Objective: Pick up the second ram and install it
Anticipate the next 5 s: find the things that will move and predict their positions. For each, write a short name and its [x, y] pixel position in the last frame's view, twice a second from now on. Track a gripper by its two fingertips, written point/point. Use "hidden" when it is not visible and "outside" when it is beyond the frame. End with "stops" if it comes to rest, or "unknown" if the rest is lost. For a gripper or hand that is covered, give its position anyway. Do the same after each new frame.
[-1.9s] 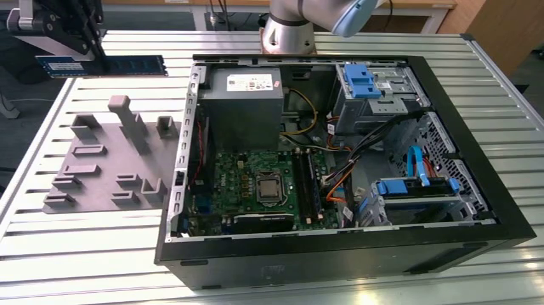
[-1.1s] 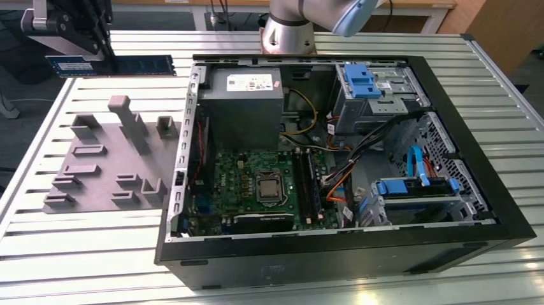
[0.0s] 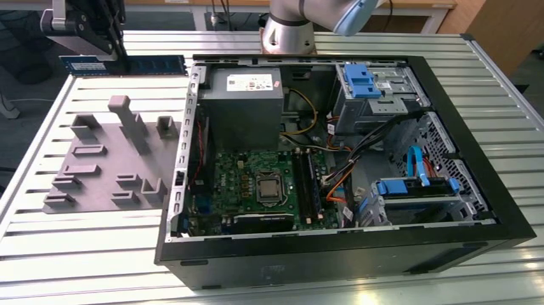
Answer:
blue RAM stick: [124, 66] [129, 66] [139, 66] [154, 65] [164, 65] [174, 65] [183, 65] [190, 65] [196, 65] [201, 66] [206, 66]
gripper: [121, 72]/[120, 75] [126, 72]/[125, 75] [132, 72]/[131, 74] [149, 72]/[149, 74] [160, 72]/[159, 74] [169, 72]/[168, 74] [177, 72]/[177, 74] [184, 72]/[184, 74] [190, 72]/[190, 74] [195, 72]/[194, 75] [200, 72]/[199, 75]

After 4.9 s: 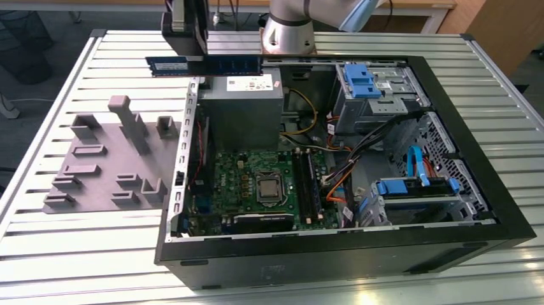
blue RAM stick: [205, 66] [209, 66] [213, 66] [219, 66] [225, 66] [231, 66] [238, 66] [247, 66] [258, 66] [268, 67] [271, 72]
gripper: [199, 72]/[198, 75] [203, 72]/[203, 75] [208, 73]/[207, 75] [213, 73]/[212, 75] [218, 73]/[218, 75] [224, 73]/[224, 75] [230, 73]/[230, 75] [239, 73]/[239, 75] [251, 73]/[251, 75] [260, 73]/[260, 76] [262, 79]/[262, 81]

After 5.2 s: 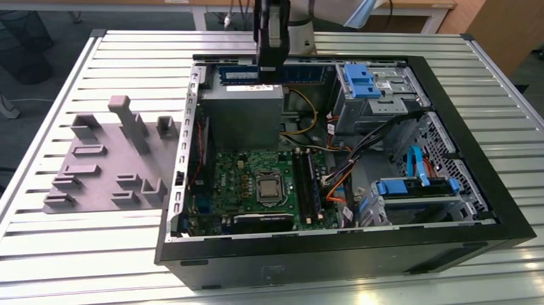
blue RAM stick: [272, 75] [288, 77] [303, 79] [311, 80] stops
gripper: [264, 81]/[264, 83] [279, 84]/[279, 86] [294, 86]/[294, 88] [303, 86]/[303, 88] stops

